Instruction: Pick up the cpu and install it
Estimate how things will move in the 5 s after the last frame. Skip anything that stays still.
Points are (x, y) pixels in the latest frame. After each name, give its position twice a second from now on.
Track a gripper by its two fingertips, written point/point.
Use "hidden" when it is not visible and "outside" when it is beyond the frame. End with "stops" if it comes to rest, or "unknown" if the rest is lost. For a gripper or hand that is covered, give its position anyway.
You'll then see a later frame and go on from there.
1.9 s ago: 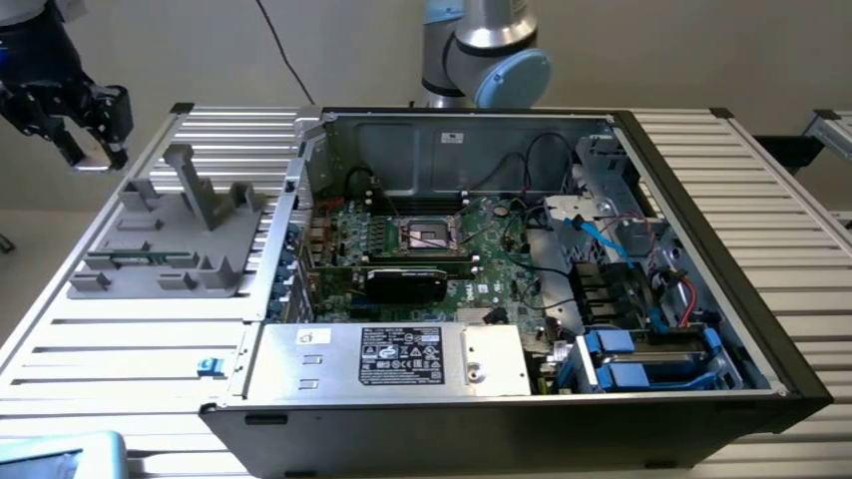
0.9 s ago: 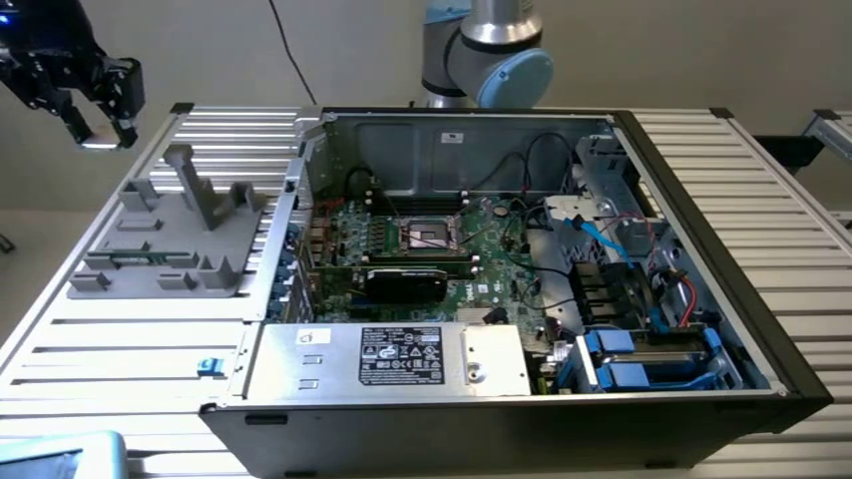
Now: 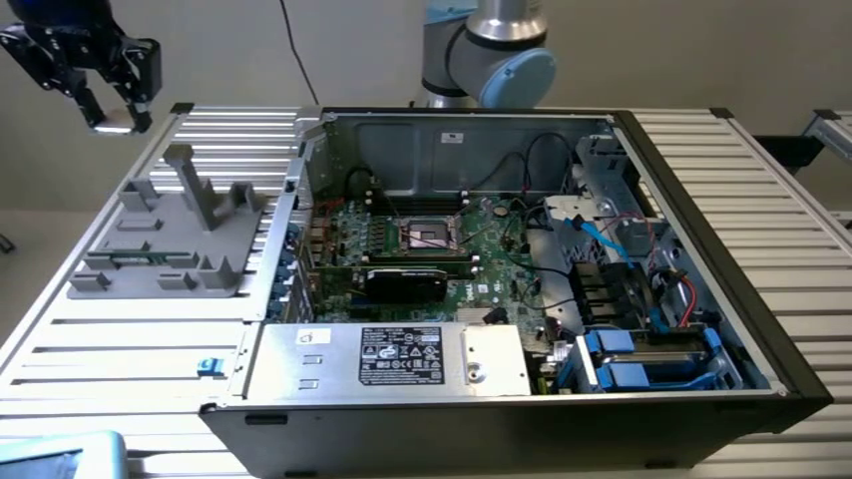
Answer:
silver square CPU: (116, 122) (129, 120) (146, 119) (162, 117) (178, 116) (194, 116) (210, 115) (227, 115) (247, 115) (267, 115) (285, 116)
gripper: (142, 127)/(100, 123) (157, 125)/(114, 121) (172, 123)/(130, 119) (188, 122)/(146, 117) (205, 121)/(163, 116) (221, 121)/(180, 116) (235, 120)/(193, 115) (252, 120)/(210, 116) (270, 121)/(229, 117) (290, 122)/(249, 117) (310, 122)/(269, 117)

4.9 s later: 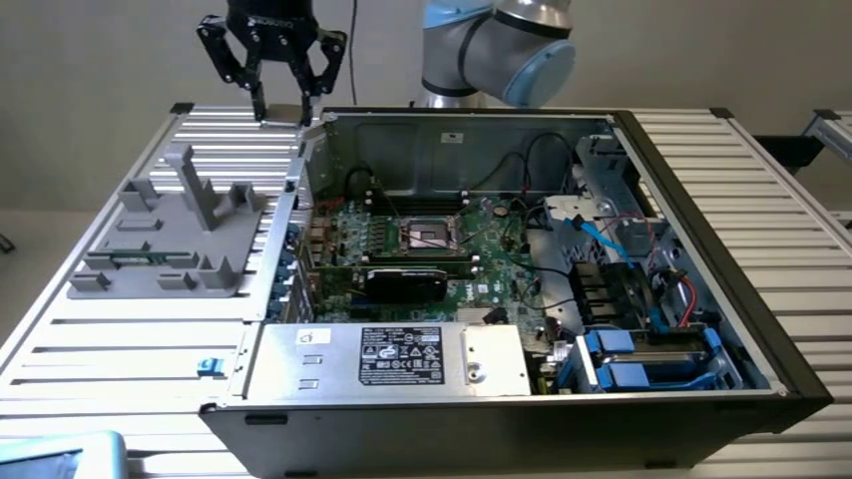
silver square CPU: (282, 116) (297, 116) (312, 116) (327, 117) (341, 117) (355, 118) (369, 118) (381, 119) (392, 119) (404, 120) (415, 121)
gripper: (306, 122)/(265, 117) (323, 122)/(282, 118) (336, 122)/(296, 118) (348, 122)/(308, 118) (363, 123)/(323, 118) (376, 123)/(336, 119) (390, 123)/(350, 119) (401, 123)/(361, 120) (413, 123)/(374, 122) (425, 124)/(386, 123) (437, 127)/(398, 126)

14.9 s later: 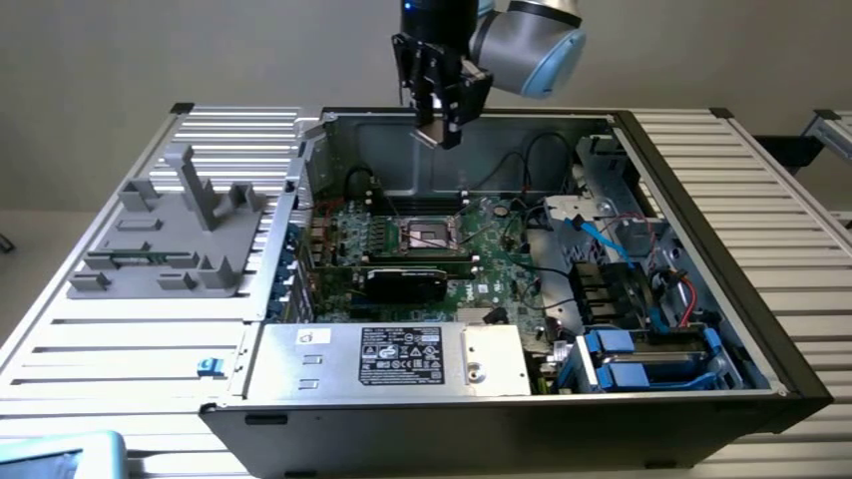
silver square CPU: (435, 133) (436, 134) (437, 135) (438, 136) (439, 138) (440, 140) (441, 142) (439, 145) (438, 147) stops
gripper: (450, 145)/(426, 128) (449, 147)/(428, 129) (447, 149)/(429, 129) (446, 150)/(431, 130) (444, 152)/(433, 131) (443, 154)/(434, 132) (441, 156)/(436, 135) (438, 162)/(437, 141) stops

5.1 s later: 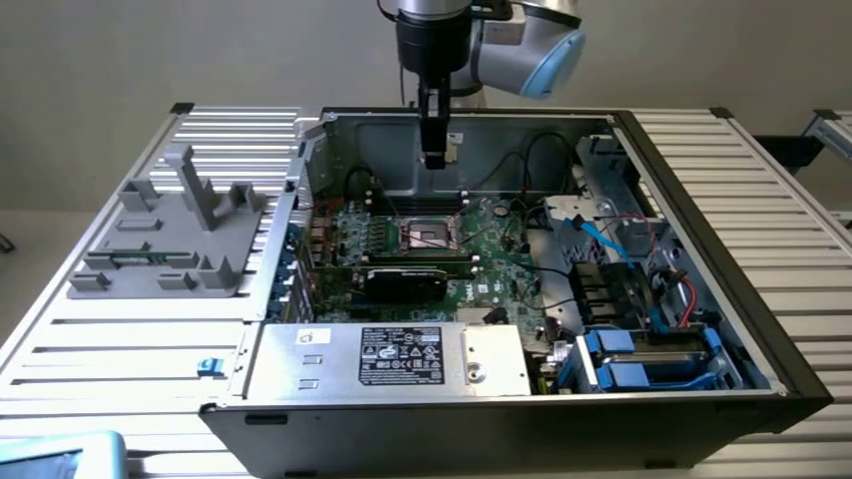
silver square CPU: (438, 153) (438, 161) (438, 169) (437, 177) (437, 180) (437, 183) (437, 188) (435, 192) (435, 197) stops
gripper: (436, 167)/(436, 144) (436, 173)/(435, 150) (436, 183)/(435, 159) (436, 191)/(435, 166) (436, 196)/(435, 172) (436, 196)/(435, 172) (435, 200)/(434, 176) (435, 205)/(434, 181) (435, 210)/(433, 186) stops

